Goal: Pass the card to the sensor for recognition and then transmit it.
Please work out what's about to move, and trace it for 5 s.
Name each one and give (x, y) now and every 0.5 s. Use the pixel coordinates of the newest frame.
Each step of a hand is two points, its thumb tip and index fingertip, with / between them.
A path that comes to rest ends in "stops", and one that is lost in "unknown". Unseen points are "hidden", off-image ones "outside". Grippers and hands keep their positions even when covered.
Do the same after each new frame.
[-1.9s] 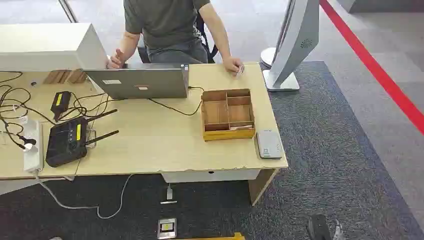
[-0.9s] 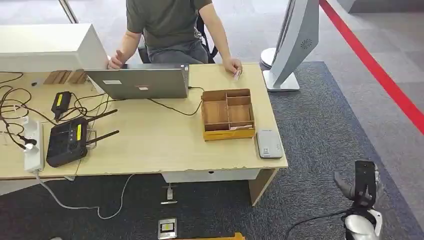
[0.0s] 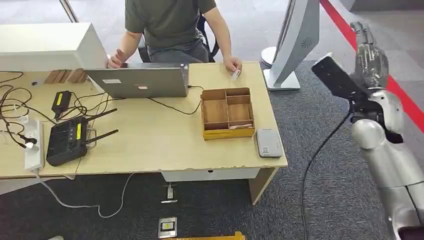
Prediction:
small white card: (236, 74) (241, 50) (275, 70) (280, 80) (286, 89) (292, 100) (290, 111) (284, 126) (281, 136) (286, 124) (291, 112)
robot right hand: (338, 72)/(353, 25) (289, 86)/(297, 40) (282, 95)/(293, 52) (285, 95)/(293, 56) (288, 96)/(293, 65) (291, 104)/(292, 83) (289, 115)/(289, 97) (283, 130)/(283, 113) (280, 140)/(280, 124) (285, 128)/(285, 112) (290, 116)/(289, 100)
human hand on the right: (234, 70)/(240, 69) (237, 52)/(246, 48) (272, 66)/(280, 65) (277, 76)/(285, 73) (282, 84)/(291, 80) (260, 84)/(266, 84) (239, 83)/(245, 85) (235, 82)/(241, 84) stops

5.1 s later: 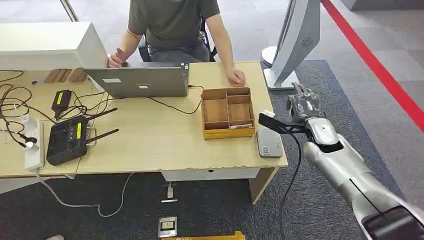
small white card: (291, 109) (272, 99) (252, 88) (240, 86) (227, 70) (218, 64) (213, 71) stops
robot right hand: (291, 113)/(290, 97) (272, 104)/(270, 88) (253, 94)/(250, 78) (242, 92)/(240, 76) (232, 101)/(233, 72) (240, 117)/(245, 78) (260, 135)/(271, 94) (244, 144)/(255, 106) (242, 146)/(245, 110) (241, 145)/(241, 110) (244, 142)/(245, 109)
human hand on the right: (235, 82)/(241, 84) (231, 79)/(239, 82) (227, 75)/(237, 81) (227, 79)/(236, 81) (221, 70)/(228, 70) (215, 66)/(221, 68) (211, 72)/(219, 76) stops

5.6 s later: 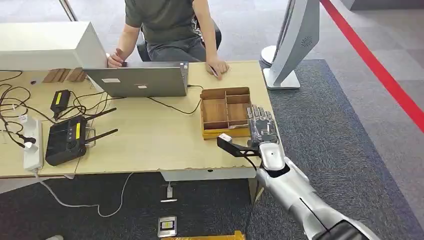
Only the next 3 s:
robot right hand: (248, 139)/(249, 108) (248, 140)/(249, 112) (248, 137)/(248, 117) (245, 134)/(248, 123) (244, 134)/(248, 124) (244, 133)/(248, 121) (244, 126)/(246, 112)

